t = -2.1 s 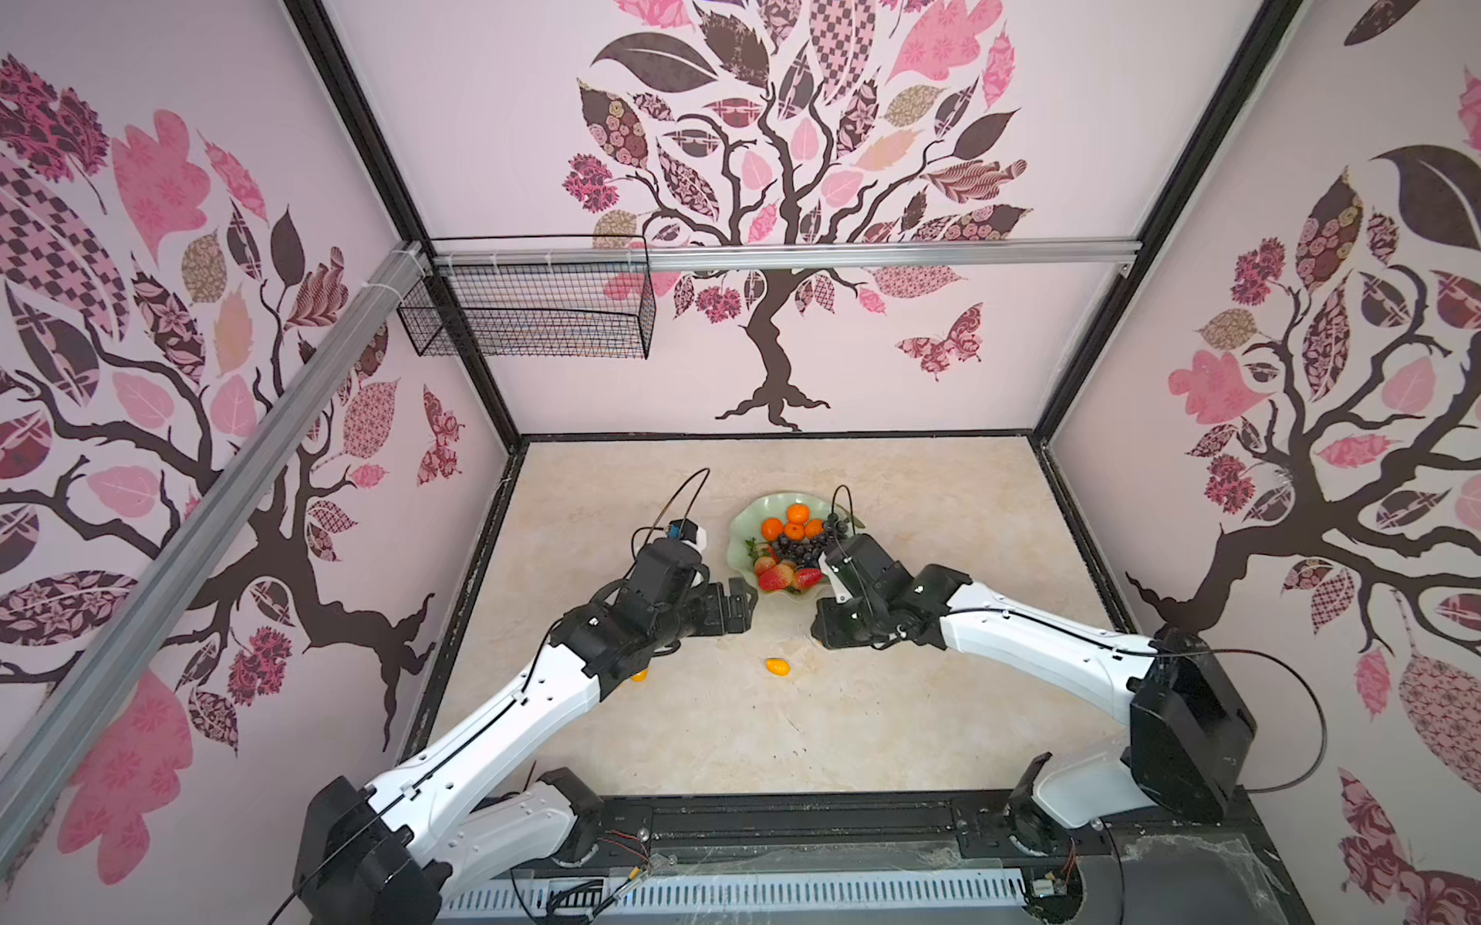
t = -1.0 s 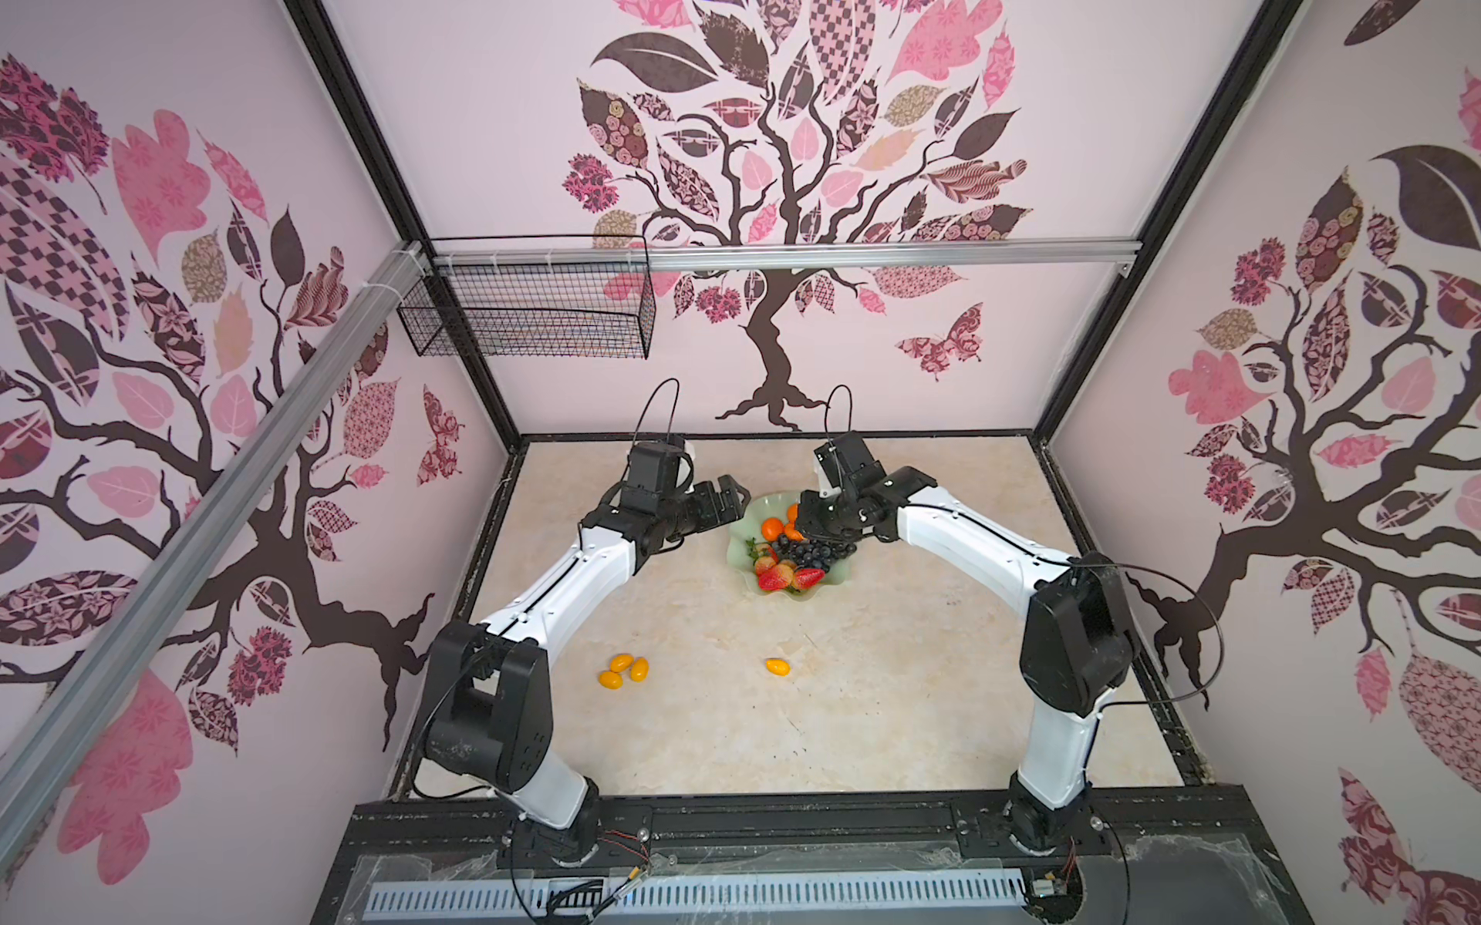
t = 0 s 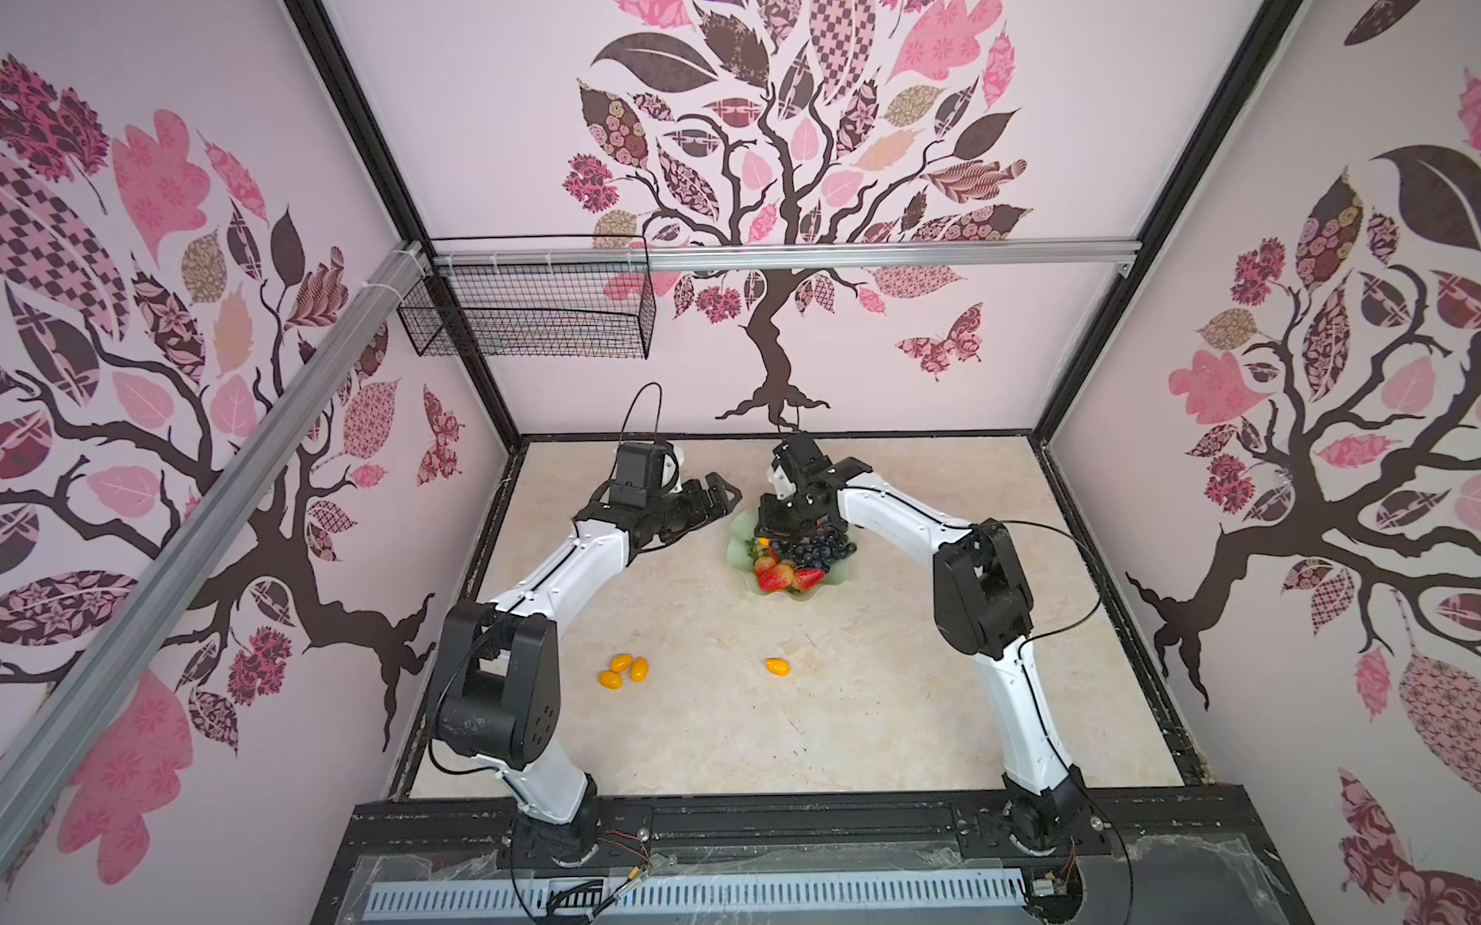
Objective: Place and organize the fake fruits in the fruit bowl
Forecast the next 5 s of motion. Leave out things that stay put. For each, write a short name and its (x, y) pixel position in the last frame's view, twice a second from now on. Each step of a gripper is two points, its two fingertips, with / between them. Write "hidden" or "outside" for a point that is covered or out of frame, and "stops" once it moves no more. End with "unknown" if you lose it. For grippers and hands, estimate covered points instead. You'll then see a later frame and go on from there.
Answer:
robot's left gripper: (698, 516)/(738, 494) (698, 515)/(739, 493) (695, 516)/(736, 494) (704, 504)/(755, 493) (700, 605)/(758, 602) (684, 661)/(738, 650) (661, 666)/(711, 643) (660, 671)/(710, 648) (652, 674)/(704, 653) (649, 673)/(702, 653) (659, 653)/(714, 638)
robot's right gripper: (757, 532)/(765, 534) (749, 526)/(762, 528) (746, 520)/(763, 522) (782, 540)/(805, 541) (801, 632)/(825, 626) (766, 665)/(788, 651) (765, 672)/(785, 658) (767, 675)/(785, 662) (770, 672)/(786, 661) (773, 670)/(786, 661) (775, 647)/(788, 640)

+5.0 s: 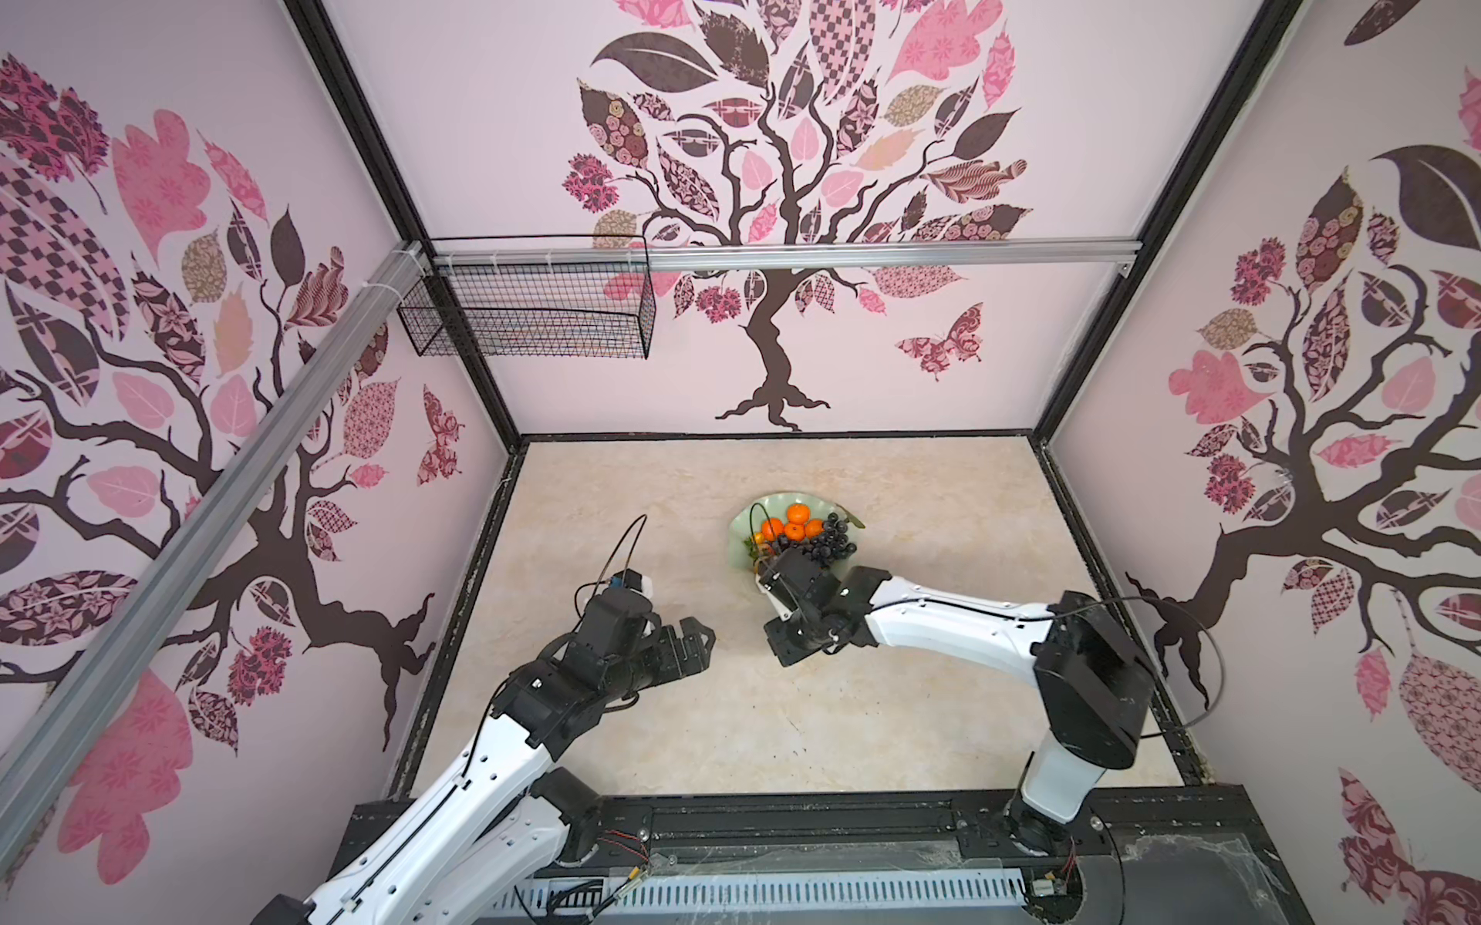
robot's left gripper: (659, 653)/(714, 637) (694, 594)/(749, 585) (702, 546)/(753, 535) (692, 538)/(735, 522) (701, 538)/(742, 522) (705, 539)/(745, 523) (696, 529)/(740, 516) (636, 593)/(691, 576) (588, 632)/(646, 603) (569, 633)/(621, 593) (545, 631)/(593, 585)
robot's right gripper: (775, 646)/(788, 640) (803, 592)/(817, 590) (785, 557)/(798, 557) (769, 535)/(781, 535) (764, 542)/(778, 543) (763, 541)/(781, 542) (775, 536)/(795, 537) (762, 595)/(784, 591) (717, 646)/(739, 639) (662, 637)/(686, 630) (633, 644)/(657, 637)

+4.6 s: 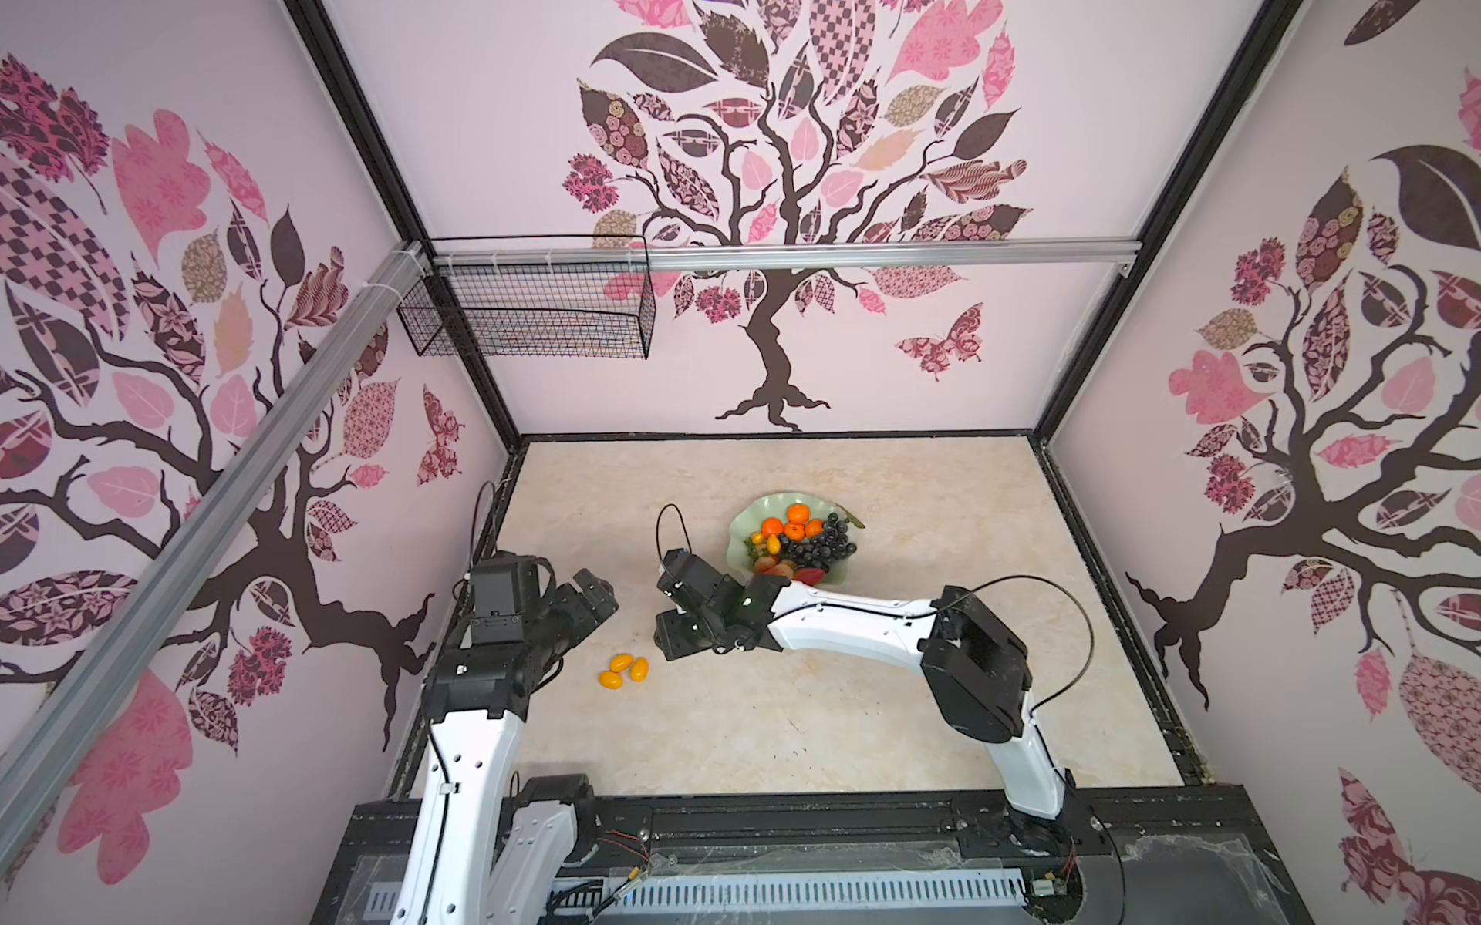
small yellow-orange kumquat: (639, 671) (639, 671) hidden hidden hidden hidden hidden hidden hidden hidden (755, 552)
robot's left gripper: (560, 631)/(610, 588) (544, 630)/(591, 584) (544, 630)/(590, 584) (546, 630)/(592, 584) (548, 630)/(593, 585) (553, 626)/(598, 582) (605, 628)/(648, 593) (658, 615)/(703, 592) (694, 583)/(741, 565) (672, 563)/(716, 537) (661, 561)/(705, 534)
robot's right gripper: (656, 640)/(679, 633) (625, 647)/(651, 639) (627, 672)/(653, 661) (633, 672)/(656, 662) (637, 671)/(656, 663) (643, 671)/(657, 664) (693, 673)/(705, 669) (760, 615)/(773, 615) (800, 554)/(812, 555) (762, 534)/(774, 535) (749, 545)/(760, 546)

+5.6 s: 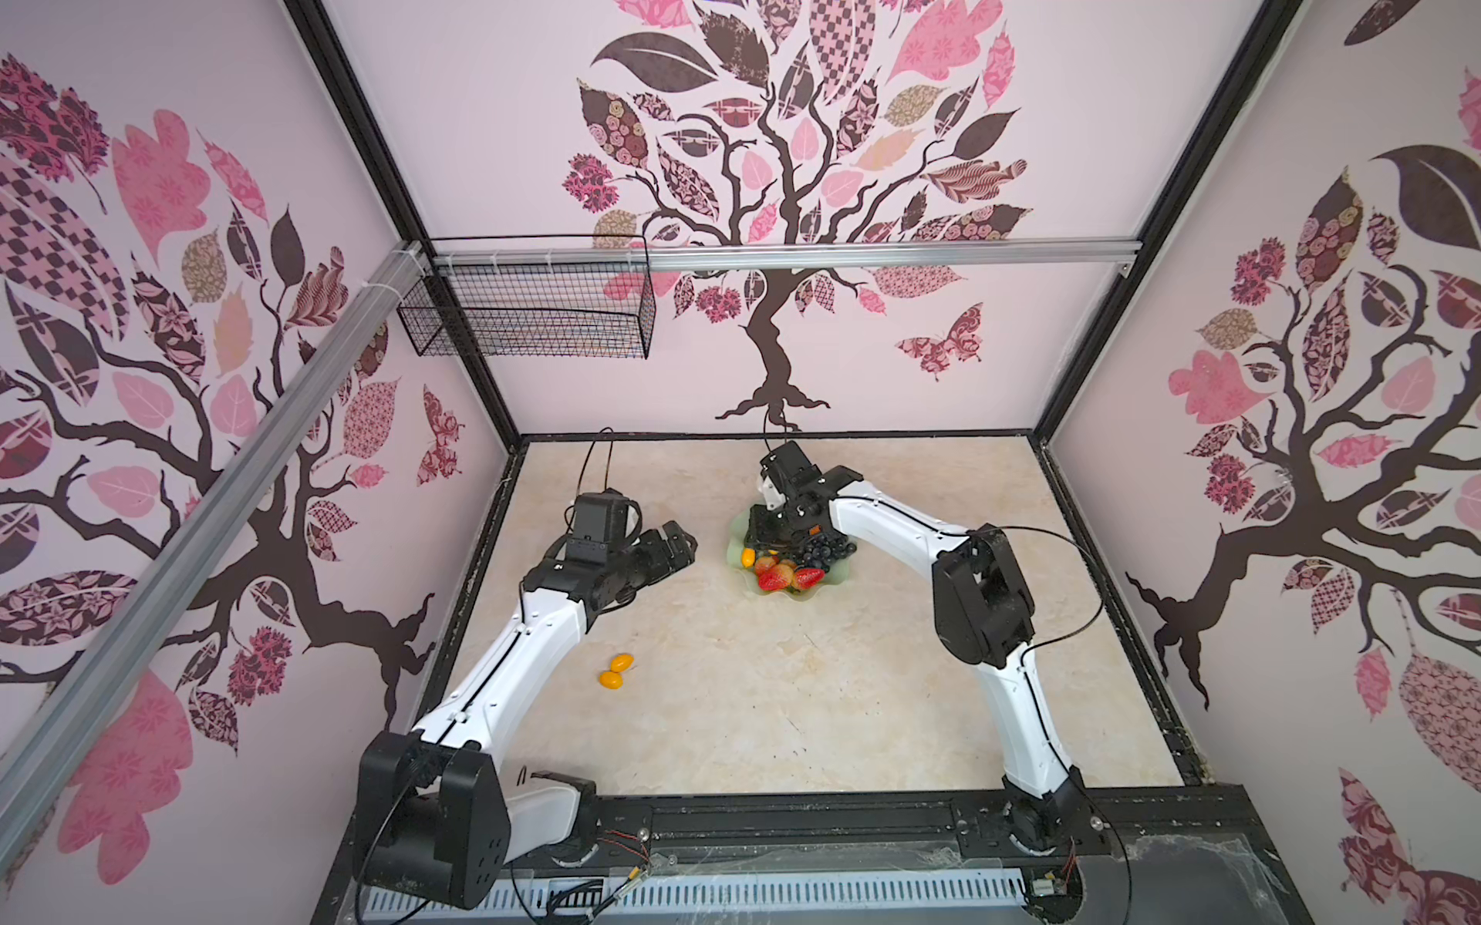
robot's left gripper: (647, 570)/(694, 543) (603, 593)/(659, 565) (524, 631)/(578, 584) (517, 647)/(567, 595) (509, 656)/(560, 603) (517, 655)/(567, 602) (522, 654)/(572, 602) (523, 653)/(572, 602) (524, 653)/(573, 602) (539, 645)/(589, 598) (634, 618)/(687, 593)
robot's right gripper: (745, 544)/(761, 545) (725, 544)/(743, 543) (653, 600)/(672, 595) (605, 631)/(626, 624) (605, 647)/(629, 637) (605, 661)/(631, 646) (610, 666)/(634, 651) (618, 664)/(637, 650) (621, 661)/(638, 649) (670, 652)/(687, 644) (742, 583)/(759, 580)

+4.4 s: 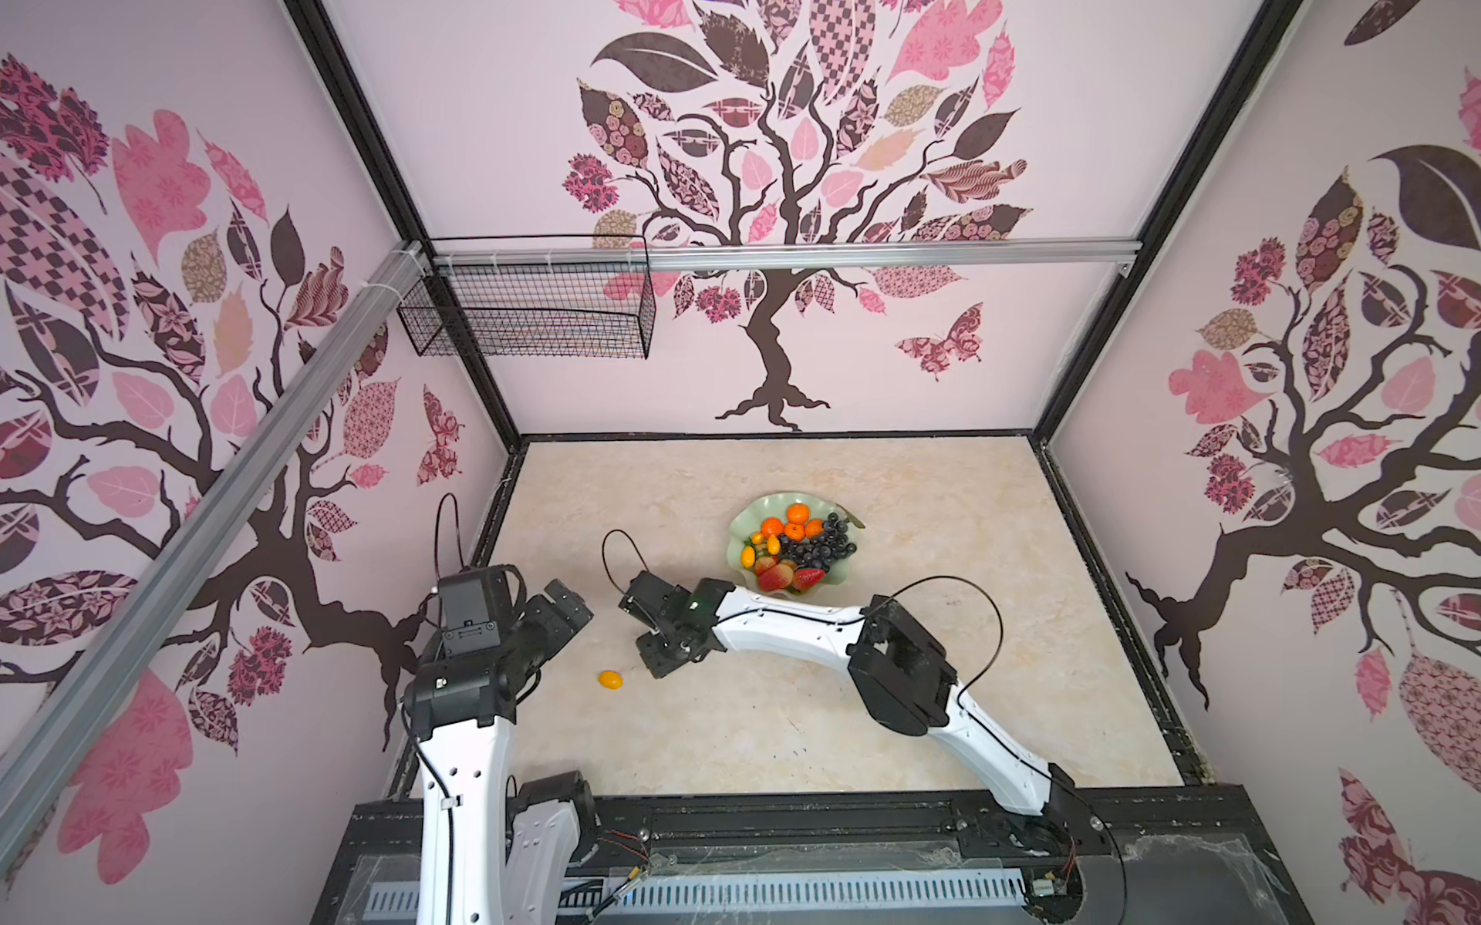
robot's left gripper: (529, 649)/(580, 600) (603, 626)/(657, 595) (675, 592)/(726, 573) (693, 571)/(742, 552) (681, 565)/(729, 544) (676, 562)/(723, 540) (663, 566)/(712, 543) (559, 587)/(608, 547) (514, 634)/(557, 579) (497, 659)/(542, 600) (497, 659)/(542, 601)
robot's right gripper: (653, 660)/(670, 650) (725, 603)/(743, 599) (771, 548)/(788, 548) (758, 540)/(775, 540) (754, 541)/(772, 540) (753, 544)/(774, 543) (751, 539)/(773, 538) (691, 576)/(716, 569) (620, 628)/(644, 615) (592, 675)/(613, 658) (598, 684)/(616, 668)

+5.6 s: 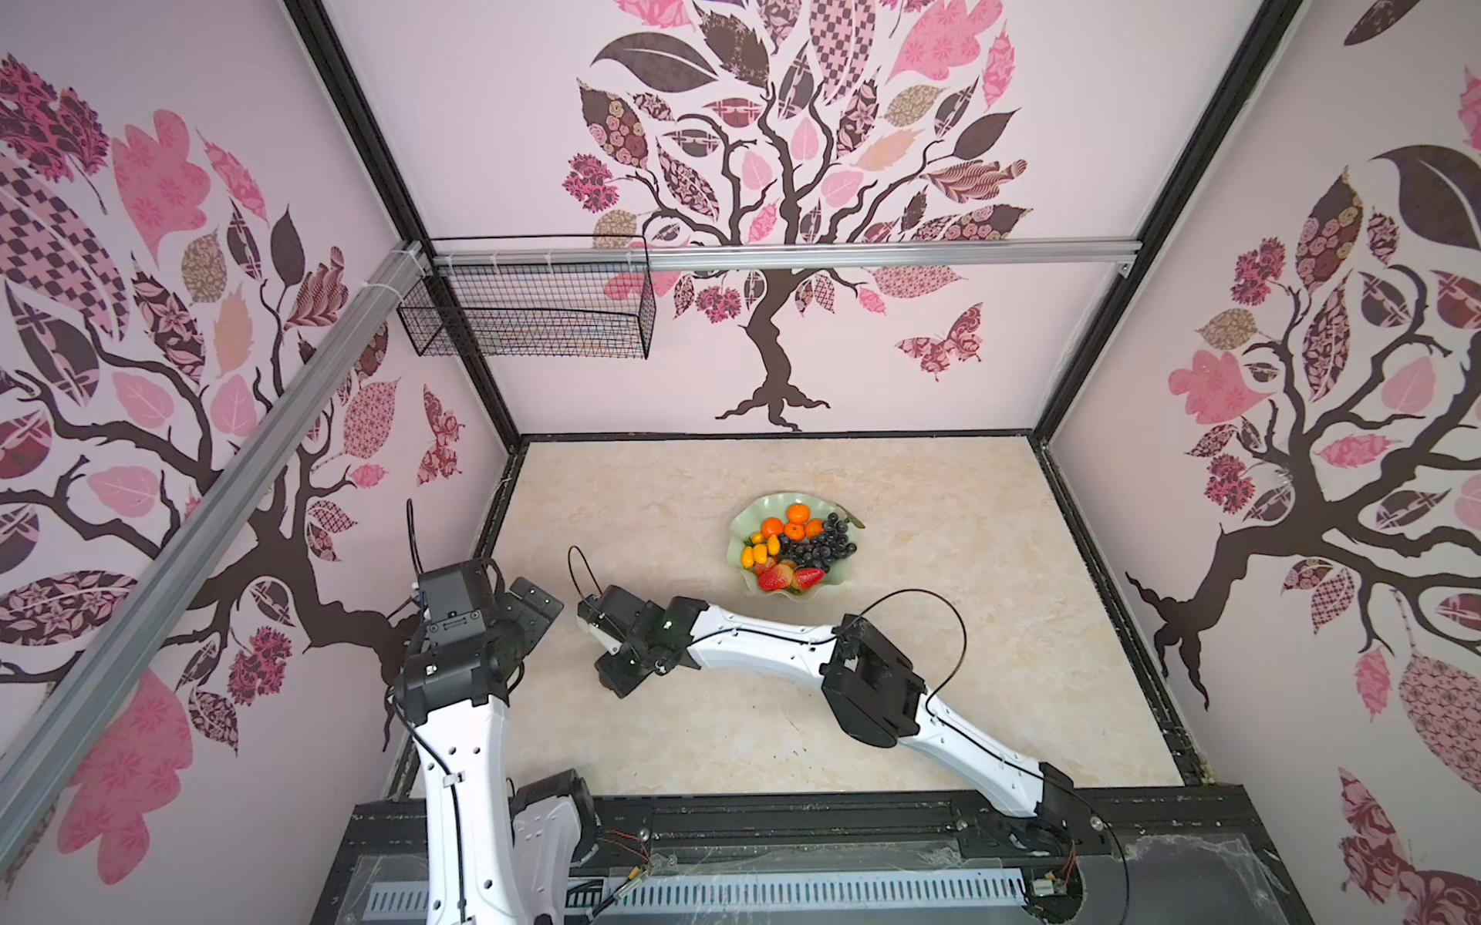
robot's left gripper: (497, 659)/(542, 600) (499, 659)/(543, 600) (545, 619)/(591, 572) (652, 587)/(700, 563) (687, 559)/(733, 539) (674, 540)/(716, 515) (675, 540)/(716, 515) (670, 542)/(714, 519) (681, 551)/(732, 538) (613, 565)/(672, 554) (569, 550)/(633, 544)
robot's right gripper: (602, 685)/(616, 672) (605, 682)/(616, 673) (659, 664)/(668, 658) (762, 579)/(772, 578) (760, 538)/(770, 538) (739, 529)/(749, 529) (736, 538)/(750, 537) (736, 525)/(754, 524) (782, 523)/(809, 521) (871, 569)/(929, 571) (946, 565)/(1007, 576)

